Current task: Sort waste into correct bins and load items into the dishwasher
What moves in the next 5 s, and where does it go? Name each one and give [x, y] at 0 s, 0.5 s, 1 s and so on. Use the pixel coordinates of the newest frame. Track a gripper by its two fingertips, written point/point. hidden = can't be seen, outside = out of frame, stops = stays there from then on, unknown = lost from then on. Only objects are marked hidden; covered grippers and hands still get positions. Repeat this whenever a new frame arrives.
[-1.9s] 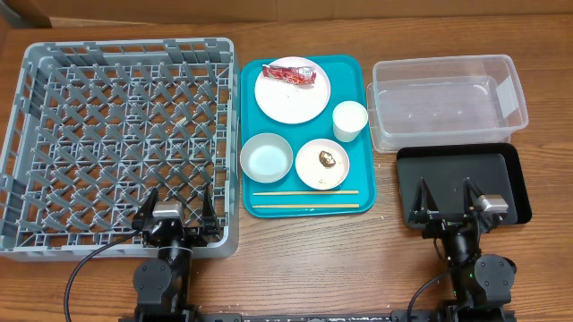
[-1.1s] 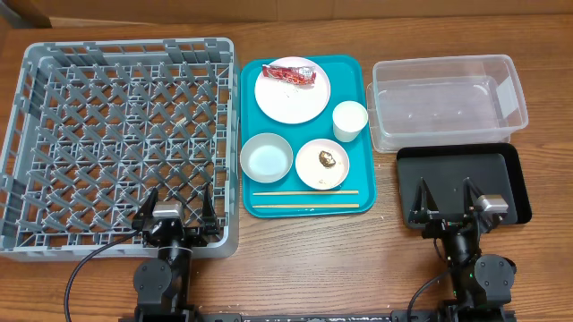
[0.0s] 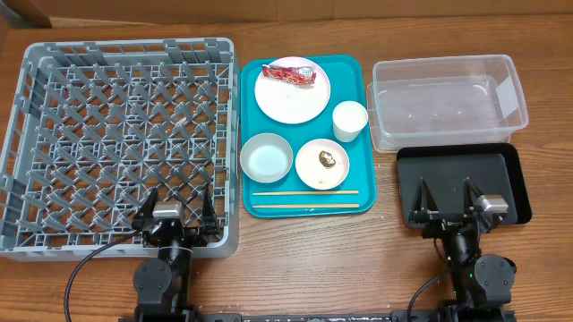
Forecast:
robot's left gripper: [158, 190]/[206, 188] [158, 190]/[206, 188] [158, 190]/[206, 188] [170, 188]/[217, 191] [170, 183]/[219, 191] [155, 157]/[211, 167] [187, 86]/[233, 100] [237, 10]/[280, 34] [240, 29]/[281, 51] [193, 39]/[240, 50] [124, 61]/[174, 50]
robot's right gripper: [421, 180]/[465, 180] [421, 180]/[465, 180] [419, 180]/[462, 179] [401, 190]/[442, 180] [411, 197]/[458, 182] [410, 187]/[457, 169] [417, 156]/[468, 151] [396, 164]/[439, 160] [385, 134]/[425, 131] [310, 71]/[352, 71] [294, 57]/[332, 65]

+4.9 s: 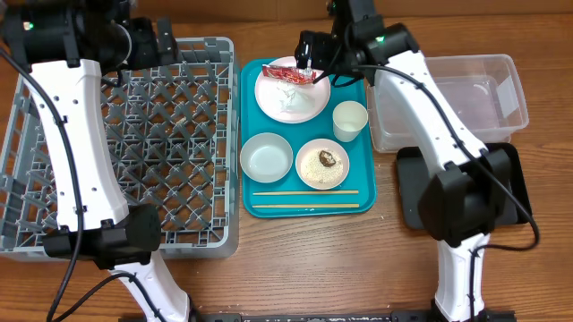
crumpled white napkin: [290, 97] hidden [288, 94] [299, 70] [381, 72] [397, 101] stops
red snack wrapper: [289, 74] [289, 74] [289, 74] [291, 75] [291, 75] [291, 75] [291, 75] [291, 75] [291, 75] [289, 75] [288, 87]
robot's right gripper: [297, 56]/[336, 63] [283, 92]/[317, 92] [290, 105]/[309, 104] [310, 100]/[311, 100] [418, 55]/[418, 55] [373, 47]/[413, 63] [276, 61]/[314, 63] [288, 76]/[321, 82] [296, 81]/[321, 87] [300, 79]/[320, 85] [310, 85]/[311, 86]

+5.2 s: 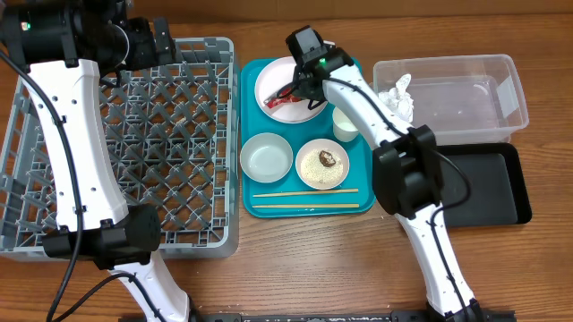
red snack wrapper: [288, 94] [381, 42] [421, 91] [437, 108] stops
small pink bowl: [322, 164] [322, 164] [322, 164] [322, 164] [322, 164] [322, 164] [322, 164] [328, 166] [338, 166] [373, 161] [420, 153]
brown food scrap: [327, 158] [327, 158] [327, 158] [327, 158] [327, 158] [327, 158] [327, 158] [332, 161] [339, 159] hidden hidden
white rice: [321, 166] [321, 166] [321, 166] [321, 166] [321, 166] [321, 166] [321, 166] [328, 169] [336, 168] [372, 163] [420, 156]
robot's right gripper: [314, 87]/[314, 87] [424, 36]/[424, 36] [430, 74]/[454, 89] [390, 66]/[420, 78] [311, 139]/[339, 139] [296, 146]/[318, 148] [298, 148]/[315, 153] [305, 156]/[312, 158] [313, 164]/[313, 164] [326, 161]/[326, 161] [397, 131]/[397, 131]

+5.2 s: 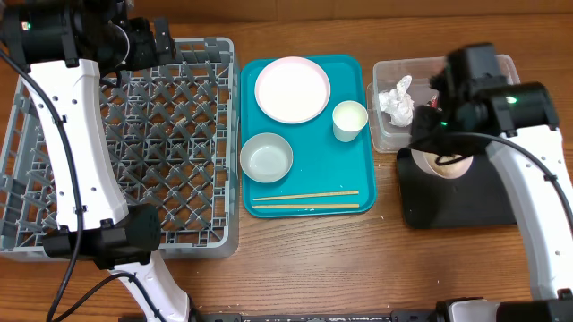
small pink bowl: [442, 150] [437, 172] [453, 170] [455, 159] [458, 161] [415, 153] [366, 156] [335, 169] [326, 162] stops
brown food scrap: hidden [439, 176] hidden [468, 198] [468, 198] [468, 198] [468, 198] hidden hidden hidden [468, 198]
white rice: [442, 153] [445, 186] [456, 197] [450, 192] stops
robot's left gripper: [124, 61]/[174, 50] [124, 61]/[174, 50] [124, 61]/[174, 50] [124, 61]/[174, 50] [124, 61]/[174, 50] [124, 61]/[174, 50] [124, 61]/[174, 50] [124, 61]/[174, 50] [124, 61]/[174, 50] [124, 60]/[174, 47] [150, 71]/[194, 51]
robot's right gripper: [415, 141]/[415, 141] [424, 163]/[424, 163] [453, 163]/[453, 163] [462, 152]/[462, 152] [470, 151]/[470, 151] [442, 143]/[442, 143] [332, 154]/[333, 154] [315, 165]/[316, 165] [299, 151]/[316, 151] [328, 155]/[350, 158] [372, 149]/[401, 157]

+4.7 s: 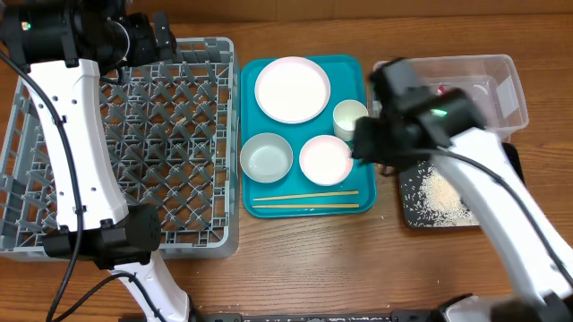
small pink bowl: [327, 160] [327, 160] [327, 160] [327, 160] [327, 160] [327, 160] [329, 159] [250, 126] [172, 93] [94, 60] [134, 49]
robot's left gripper: [128, 59]/[176, 44] [187, 75]/[225, 63] [268, 111]/[307, 117] [294, 132]/[322, 137] [301, 123]/[327, 132] [308, 128]/[326, 136] [312, 143]/[316, 145] [304, 152]/[304, 152] [225, 90]/[225, 90] [44, 87]/[45, 87] [110, 54]/[110, 54]
robot's right gripper: [357, 148]/[385, 154] [372, 148]/[403, 156] [373, 148]/[408, 156] [372, 145]/[407, 154] [371, 142]/[405, 151] [372, 144]/[406, 153] [372, 144]/[406, 153] [372, 144]/[406, 153] [372, 145]/[407, 154] [371, 144]/[406, 153] [364, 140]/[412, 153]

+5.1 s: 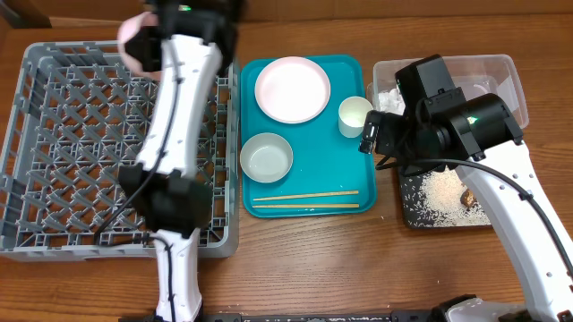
small pink bowl: [142, 46] [177, 57] [186, 65] [175, 68] [175, 68] [181, 68] [186, 69] [200, 77] [210, 87] hidden [210, 87]
robot's left gripper: [130, 51]/[130, 51] [171, 59]/[171, 59] [171, 65]/[171, 65] [156, 71]/[156, 72] [162, 73]/[162, 73] [169, 72]/[169, 72] [171, 72]/[172, 73] [178, 76]/[206, 80] [194, 91]/[229, 96] [242, 71]/[289, 77] [251, 109]/[285, 127]

